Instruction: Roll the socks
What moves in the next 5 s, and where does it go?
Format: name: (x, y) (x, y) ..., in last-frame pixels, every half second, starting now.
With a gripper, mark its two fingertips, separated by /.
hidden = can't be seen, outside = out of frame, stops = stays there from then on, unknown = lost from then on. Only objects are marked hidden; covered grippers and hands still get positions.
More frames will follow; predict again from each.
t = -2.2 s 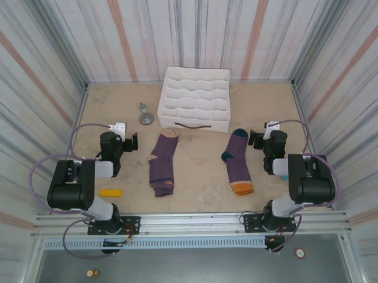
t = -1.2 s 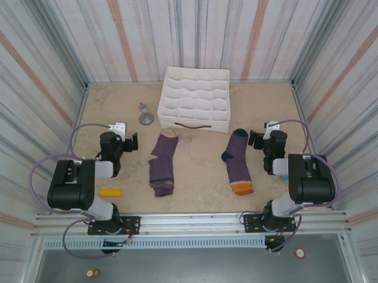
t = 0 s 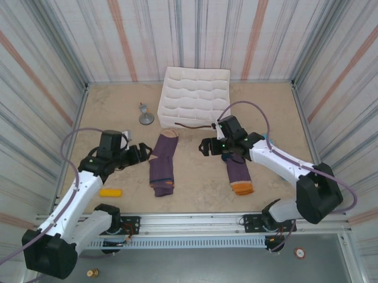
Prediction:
robot's left gripper: (135, 157)/(151, 151) (150, 192)/(163, 184) (154, 198)/(160, 192) (156, 195)/(158, 192) (154, 197)/(160, 191) (158, 196)/(161, 193) (159, 194)/(159, 193) (158, 192)/(158, 191) (157, 190)/(158, 190) (155, 192)/(158, 189) (150, 192)/(155, 186)
robot's right gripper: (200, 148)/(218, 146) (191, 162)/(208, 156) (190, 173)/(202, 166) (186, 184)/(194, 174) (182, 191)/(187, 181) (181, 196)/(185, 186) (175, 194)/(177, 187) (171, 195)/(173, 188) (170, 194)/(170, 189) (168, 190)/(168, 190) (165, 185)/(165, 185)

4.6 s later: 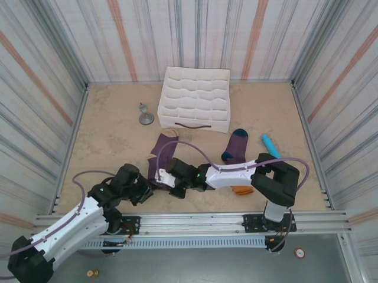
robot's left gripper: (153, 193)/(157, 187) (149, 191)/(154, 185) (148, 187)/(153, 181) (149, 182)/(154, 177) (149, 182)/(153, 178) (151, 180)/(154, 176) (153, 179)/(154, 178) (153, 179)/(154, 178) (154, 181)/(155, 180) (155, 182)/(156, 182) (160, 179)/(162, 179)
robot's right gripper: (167, 188)/(167, 188) (166, 185)/(166, 185) (165, 181)/(165, 181) (166, 179)/(166, 179) (165, 177)/(165, 177) (165, 176)/(166, 175) (167, 175)/(176, 167) (167, 191)/(172, 174) (161, 188)/(163, 177) (162, 184)/(162, 182) (169, 182)/(169, 180)

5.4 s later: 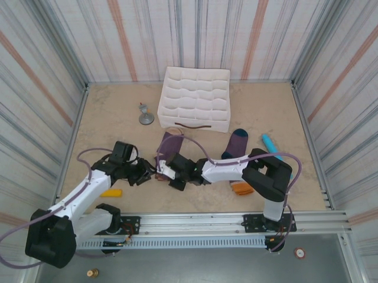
robot's left gripper: (151, 177)/(157, 172) (150, 183)/(156, 177) (154, 178)/(160, 172) (156, 175)/(160, 170) (160, 170)/(162, 169) (156, 171)/(157, 171) (155, 174)/(156, 173) (155, 176)/(156, 175) stops
robot's right gripper: (170, 179)/(171, 178) (169, 174)/(170, 173) (168, 173)/(169, 173) (168, 173)/(169, 173) (168, 172)/(169, 172) (169, 169)/(175, 167) (165, 179)/(170, 170) (162, 184)/(164, 173) (160, 183)/(161, 173) (163, 187)/(164, 177) (165, 179)/(165, 177)

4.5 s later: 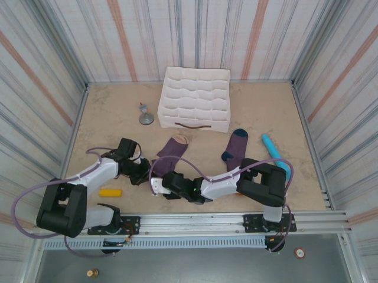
purple socks with tan toes: (168, 158) (169, 155) (169, 152) (168, 150) (168, 149) (168, 149) (168, 148) (168, 148) (165, 157) (165, 161) (167, 162)
robot's left gripper: (155, 177)/(156, 177) (155, 177)/(156, 176) (150, 181)/(157, 173) (150, 181)/(157, 173) (151, 171)/(156, 164) (154, 166)/(158, 161) (156, 162)/(159, 158) (156, 161)/(157, 160) (150, 171)/(151, 170) (149, 175)/(150, 174) (150, 175)/(151, 174)
robot's right gripper: (163, 187)/(164, 177) (164, 179)/(165, 177) (166, 170)/(167, 169) (166, 166)/(167, 165) (166, 164)/(167, 164) (166, 164)/(167, 164) (167, 162)/(167, 162) (167, 161)/(171, 160) (170, 168)/(176, 163) (160, 183)/(164, 170) (157, 183)/(158, 172)

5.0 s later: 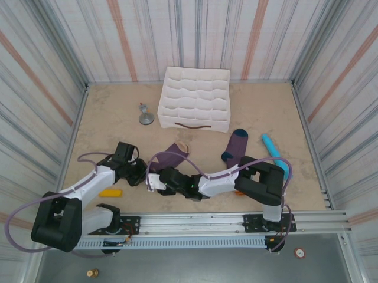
purple socks with tan toes: (167, 162) (167, 159) (167, 157) (167, 153) (167, 149) (168, 148) (168, 147) (168, 146) (168, 146) (167, 146) (164, 153)
robot's left gripper: (151, 175)/(151, 174) (152, 175)/(152, 174) (150, 175)/(155, 170) (148, 176)/(155, 168) (148, 176)/(155, 168) (148, 170)/(154, 163) (149, 164)/(155, 157) (154, 160)/(158, 154) (157, 155)/(159, 152) (157, 155)/(158, 154) (149, 163)/(150, 162)
robot's right gripper: (157, 183)/(158, 172) (160, 182)/(161, 172) (162, 173)/(163, 170) (163, 166)/(164, 163) (162, 162)/(163, 161) (165, 159)/(167, 159) (165, 158)/(167, 159) (166, 158)/(167, 158) (167, 156)/(168, 156) (166, 156)/(169, 156) (168, 163)/(174, 160)

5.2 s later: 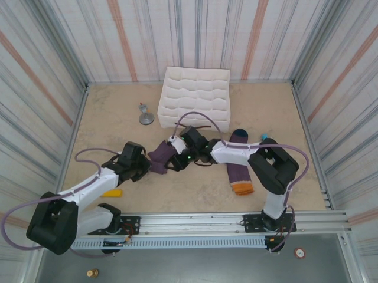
purple socks with tan toes: (163, 156) (163, 158) (163, 159) (164, 157) (165, 155) (167, 152) (169, 147) (169, 147) (172, 145) (174, 144) (175, 143)
robot's left gripper: (148, 167)/(149, 166) (149, 169)/(150, 168) (150, 169)/(151, 168) (152, 167)/(153, 166) (152, 166)/(153, 165) (148, 168)/(156, 162) (145, 167)/(155, 158) (147, 168)/(156, 159) (148, 168)/(157, 159) (151, 165)/(160, 156) (161, 154)/(169, 146)
robot's right gripper: (166, 167)/(172, 160) (159, 181)/(162, 168) (158, 180)/(160, 168) (158, 175)/(160, 163) (159, 169)/(160, 165) (161, 166)/(161, 164) (166, 158)/(167, 156) (170, 154)/(171, 153) (174, 150)/(175, 150) stops

